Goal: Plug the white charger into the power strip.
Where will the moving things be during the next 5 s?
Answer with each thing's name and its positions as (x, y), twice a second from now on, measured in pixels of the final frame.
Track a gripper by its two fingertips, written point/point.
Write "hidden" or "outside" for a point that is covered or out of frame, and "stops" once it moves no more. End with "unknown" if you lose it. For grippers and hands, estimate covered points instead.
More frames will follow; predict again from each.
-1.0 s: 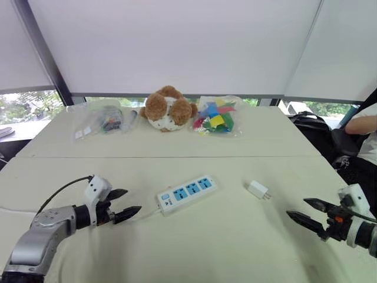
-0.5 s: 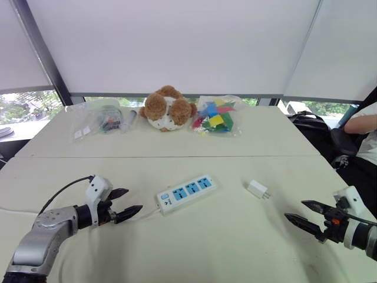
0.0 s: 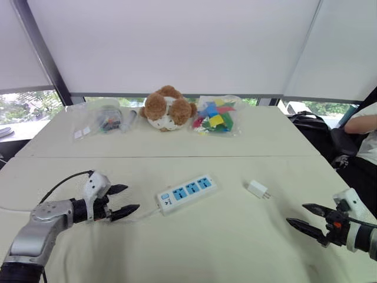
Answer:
white charger: (258, 190) (260, 191) (263, 191) (267, 192) (271, 194) (273, 195) (274, 195) (262, 176) (236, 183) (225, 192) (225, 200)
white power strip with blue sockets: (187, 194) (188, 194) (191, 193) (196, 192) (203, 199) (205, 197) (206, 196) (207, 199) (209, 209) (207, 212) (205, 212)
left gripper: (140, 205)/(128, 186) (158, 218)/(153, 194) (176, 213)/(168, 189) (180, 207)/(174, 187) (184, 213)/(179, 191) (188, 212)/(181, 191) (190, 212)/(183, 192) (190, 213)/(184, 192) (186, 217)/(187, 195) (183, 218)/(185, 196) (181, 219)/(183, 196)
right gripper: (286, 218)/(302, 205) (263, 215)/(272, 195) (250, 214)/(260, 195) (257, 200)/(269, 183) (269, 196)/(276, 182) (274, 200)/(278, 189) (269, 199)/(274, 188) (254, 180)/(261, 169) (229, 185)/(236, 175) (218, 194)/(226, 184) (218, 201)/(226, 192)

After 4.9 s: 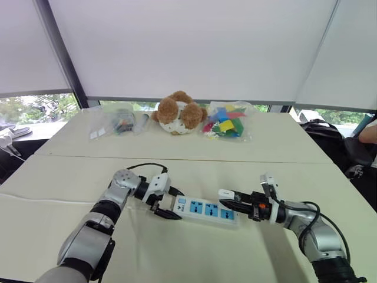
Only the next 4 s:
white charger: (226, 199) (223, 202) (217, 206) (211, 209) (214, 210) (217, 211) (228, 213) (232, 209) (233, 206)
white power strip with blue sockets: (206, 212) (202, 212) (195, 216) (190, 219) (192, 220) (195, 220) (205, 221) (208, 217) (209, 213)
left gripper: (182, 218)/(184, 196) (178, 220)/(181, 197) (171, 224)/(173, 202) (166, 229)/(168, 206) (170, 230)/(171, 207) (173, 230)/(173, 208) (181, 230)/(182, 206) (180, 225)/(179, 201) (172, 212)/(167, 190)
right gripper: (219, 200)/(227, 191) (217, 203)/(224, 193) (211, 208)/(218, 197) (205, 212)/(213, 200) (208, 214)/(215, 201) (211, 214)/(218, 202) (219, 220)/(223, 198) (245, 225)/(250, 197) (265, 219)/(274, 192)

